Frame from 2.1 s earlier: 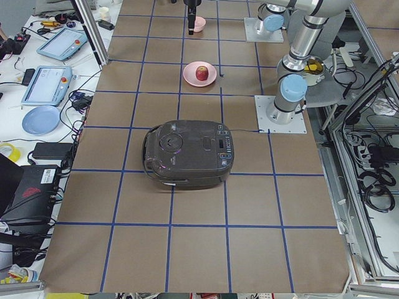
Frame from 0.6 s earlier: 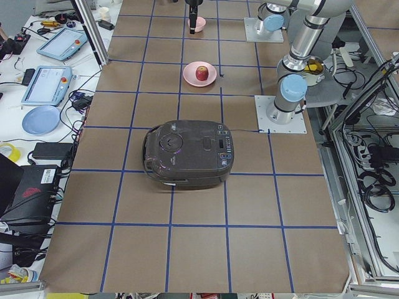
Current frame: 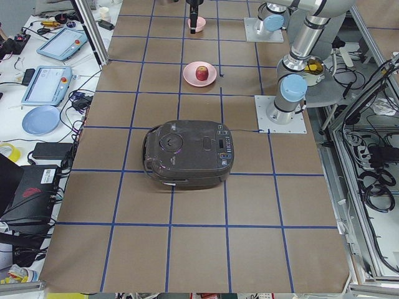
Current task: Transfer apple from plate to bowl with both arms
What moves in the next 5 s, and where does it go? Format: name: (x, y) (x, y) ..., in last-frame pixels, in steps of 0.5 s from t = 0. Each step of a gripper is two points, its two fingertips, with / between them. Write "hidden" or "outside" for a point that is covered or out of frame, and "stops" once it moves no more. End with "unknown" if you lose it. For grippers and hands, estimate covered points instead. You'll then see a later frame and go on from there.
red apple: (202, 73) (202, 73) (202, 73) (202, 73) (202, 73) (202, 73) (200, 71) (194, 66) (186, 55) (181, 54) (181, 54)
robot's left gripper: (193, 35)/(193, 24) (193, 36)/(193, 25) (191, 40)/(192, 29) (193, 54)/(193, 42) (198, 70)/(197, 60) (202, 80)/(201, 70) (202, 80)/(201, 72) (194, 72)/(193, 63) (185, 62)/(184, 53) (181, 62)/(180, 53) (181, 62)/(180, 53)
robot's right gripper: outside outside outside outside outside (192, 8)/(193, 1) (197, 21)/(198, 15) (200, 27)/(201, 21) (200, 27)/(201, 25) (199, 24)/(199, 24) (196, 28)/(196, 28)

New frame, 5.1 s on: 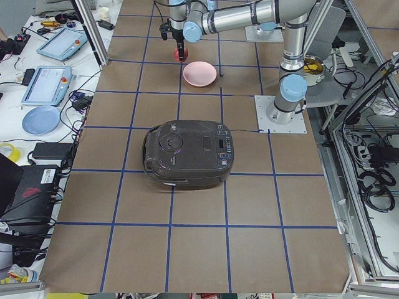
red apple: (181, 54) (181, 54) (181, 54) (185, 50) (189, 44) (192, 41) (195, 41) (195, 43) stops
robot's left gripper: (181, 62)/(180, 53) (182, 62)/(180, 53) (182, 61)/(180, 52) (186, 58)/(182, 49) (192, 49)/(187, 41) (195, 43)/(189, 36) (198, 47)/(192, 40) (198, 48)/(192, 41) (196, 45)/(191, 35) (194, 32)/(191, 21) (201, 28)/(199, 16)
robot's right gripper: (196, 31)/(196, 31) (198, 44)/(198, 44) (197, 43)/(197, 41) (190, 26)/(191, 19) (185, 4)/outside (186, 2)/outside (186, 1)/outside outside outside outside outside

